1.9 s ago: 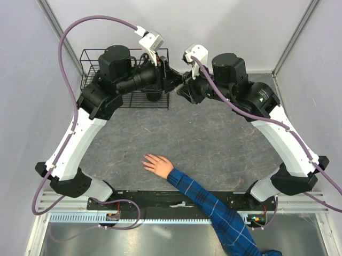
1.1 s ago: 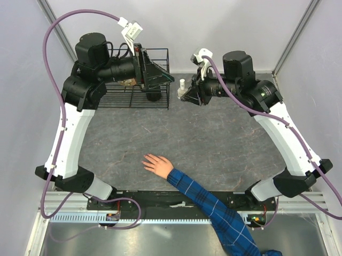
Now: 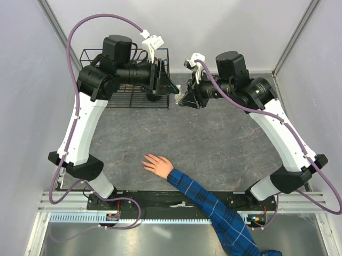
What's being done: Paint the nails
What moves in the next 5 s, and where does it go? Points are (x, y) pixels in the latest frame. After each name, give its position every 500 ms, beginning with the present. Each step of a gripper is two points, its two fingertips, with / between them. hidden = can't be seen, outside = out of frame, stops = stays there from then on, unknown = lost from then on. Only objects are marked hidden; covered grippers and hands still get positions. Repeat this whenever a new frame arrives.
nail polish bottle: (180, 98) (177, 104) (175, 107) stops
white brush cap: (178, 89) hidden hidden hidden (173, 100) (173, 100) (173, 100) (173, 100) (172, 99) (171, 98) (168, 96)
robot's left gripper: (174, 89)/(179, 91) (173, 95)/(177, 96) (173, 98)/(176, 100) (173, 99)/(176, 100) (173, 98)/(177, 99) (175, 97)/(176, 98) (174, 97)/(176, 98) (174, 98)/(176, 99) (175, 97)/(175, 97) (172, 94)/(172, 94) (170, 92)/(170, 92)
robot's right gripper: (180, 103)/(182, 100) (178, 109)/(179, 106) stops

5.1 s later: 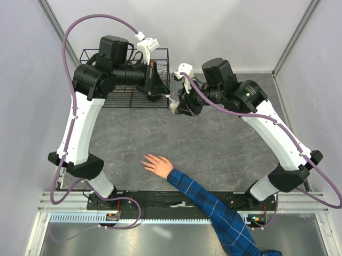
nail polish bottle: (175, 106) (176, 106) (183, 103) (184, 99) (179, 104) stops
white brush cap: (167, 95) (165, 98) (152, 114) (139, 154) (134, 162) (137, 161) (138, 162) stops
robot's left gripper: (169, 91)/(169, 91) (167, 89)/(167, 89) (153, 106)/(153, 106) (139, 150)/(139, 150) (133, 159)/(133, 159) (136, 158)/(136, 158) (137, 159)/(137, 159) stops
robot's right gripper: (176, 111)/(178, 107) (176, 111)/(178, 107) (183, 109)/(186, 106) (183, 103)/(186, 101) (179, 109)/(181, 106) (177, 110)/(180, 108) (177, 110)/(180, 107) (177, 109)/(180, 107) stops

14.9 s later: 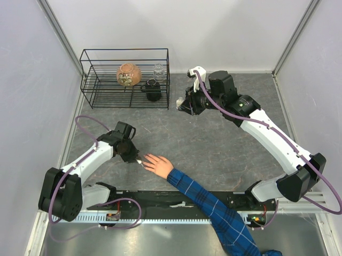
white brush cap: (139, 162) (138, 157) (139, 160) (140, 162) (139, 163) (139, 163) (139, 163) (139, 163) (138, 162) (139, 160) (127, 151)
robot's left gripper: (139, 159)/(139, 159) (138, 154)/(138, 154) (139, 158)/(139, 158) (139, 159)/(139, 159) (139, 161)/(139, 161) (139, 161)/(139, 161) (139, 161)/(139, 161) (139, 161)/(139, 161) (138, 160)/(138, 160) (138, 158)/(138, 158) (129, 151)/(129, 151)

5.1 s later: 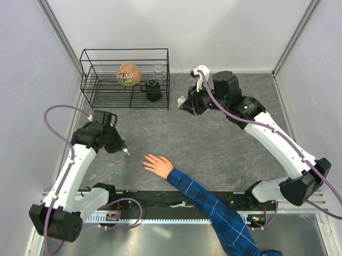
nail polish bottle: (182, 101) (178, 99) (174, 101) (173, 102) (174, 101) (174, 101) (174, 102) (173, 104) (174, 113) (172, 124) (174, 116)
white brush cap: (126, 150) (154, 96) (168, 79) (167, 90) (169, 92) (169, 92) (170, 95) (171, 99) (173, 108) (173, 113) (173, 108)
robot's left gripper: (125, 147)/(125, 147) (142, 70)/(142, 70) (170, 75)/(170, 75) (167, 85)/(167, 85) (169, 87)/(169, 87) (170, 87)/(170, 87) (172, 91)/(172, 91) (173, 96)/(173, 96) (176, 105)/(176, 105) (177, 117)/(177, 117) (178, 111)/(177, 121)
robot's right gripper: (182, 106)/(184, 104) (179, 106)/(181, 103) (171, 107)/(173, 104) (173, 107)/(175, 104) (174, 106)/(176, 103) (174, 106)/(176, 103) (174, 106)/(176, 103) (174, 108)/(176, 104) (175, 116)/(177, 112) (172, 129)/(173, 126) (173, 121)/(173, 118)

